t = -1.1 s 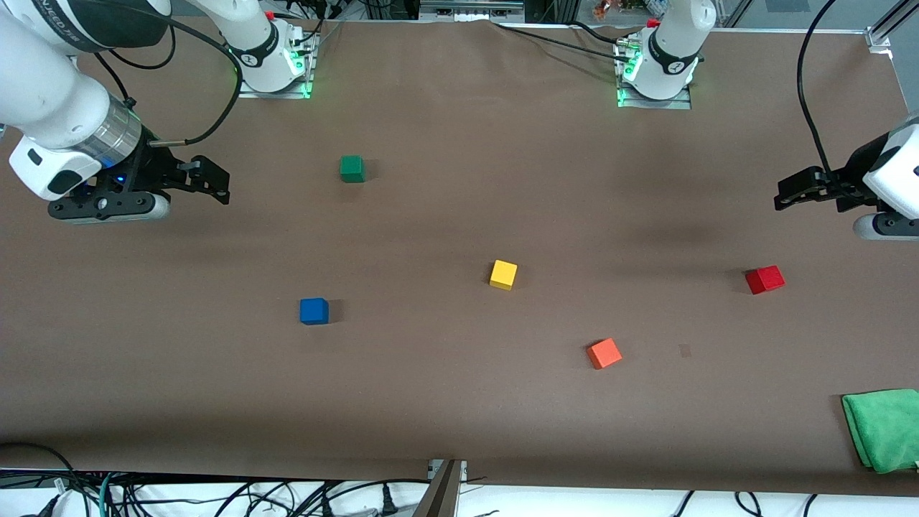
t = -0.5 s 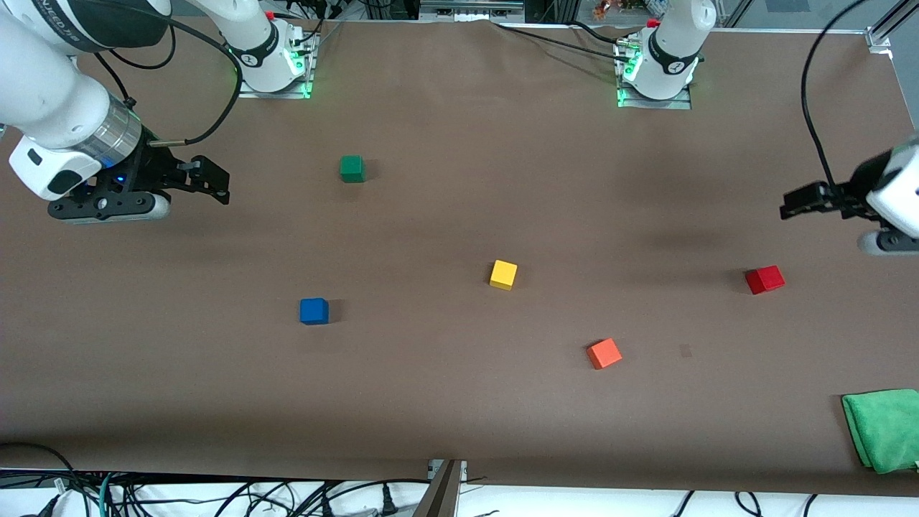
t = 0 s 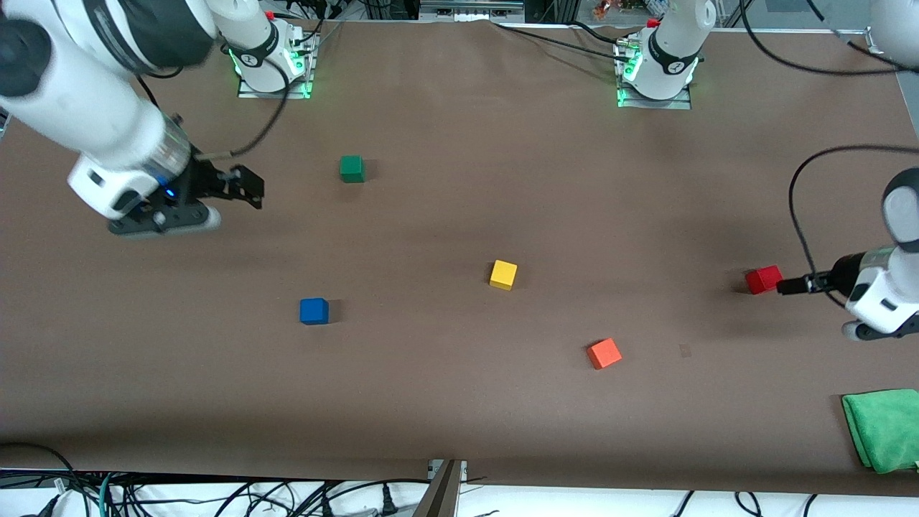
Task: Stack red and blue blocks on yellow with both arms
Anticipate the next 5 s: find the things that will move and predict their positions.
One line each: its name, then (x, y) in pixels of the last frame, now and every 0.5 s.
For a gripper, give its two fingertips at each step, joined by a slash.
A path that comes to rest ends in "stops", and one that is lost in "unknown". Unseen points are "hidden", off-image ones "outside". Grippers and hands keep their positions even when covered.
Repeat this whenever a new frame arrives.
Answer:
red block: (764, 280) (764, 280) (760, 282) (756, 283) (752, 284) (682, 292) hidden hidden (505, 264) stops
blue block: (313, 310) (313, 310) (313, 306) (313, 302) (313, 299) (291, 257) (303, 230) (349, 234) (370, 237) stops
robot's left gripper: (780, 287)/(824, 280) (764, 302)/(801, 293) (755, 291)/(790, 282) (762, 288)/(785, 281) (752, 291)/(773, 287) (650, 292)/(673, 296) (529, 264)/(552, 272) (498, 265)/(520, 273) (490, 260)/(511, 269) (499, 267)/(520, 275) (499, 268)/(521, 276)
robot's right gripper: (203, 211)/(256, 205) (262, 284)/(304, 280) (291, 310)/(329, 308) (304, 315)/(328, 314) (298, 300)/(321, 298) (272, 255)/(300, 251) (288, 232)/(318, 228) (337, 236)/(366, 235) (359, 235)/(388, 235) stops

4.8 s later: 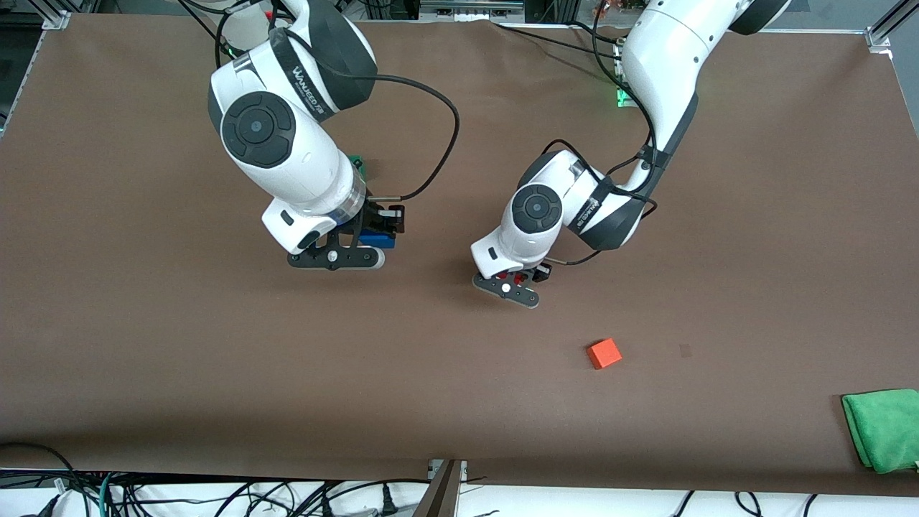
blue block: (376, 234) (376, 234) (376, 234) (380, 238) (458, 253) (500, 255) (503, 260) (508, 262) stops
robot's left gripper: (499, 268)/(521, 276) (497, 267)/(519, 274) (493, 264)/(517, 272) (505, 280)/(547, 289) (602, 301)/(652, 301) (753, 260)/(811, 256) (794, 216)/(854, 208) (788, 218)/(845, 209) stops
robot's right gripper: (362, 234)/(391, 234) (362, 234)/(391, 234) (362, 235)/(391, 235) (365, 237)/(393, 238) (444, 253)/(469, 257) (490, 251)/(514, 256) (492, 257)/(514, 263) (493, 258)/(516, 263) (486, 252)/(524, 264) (421, 244)/(467, 255) (264, 210)/(315, 214)

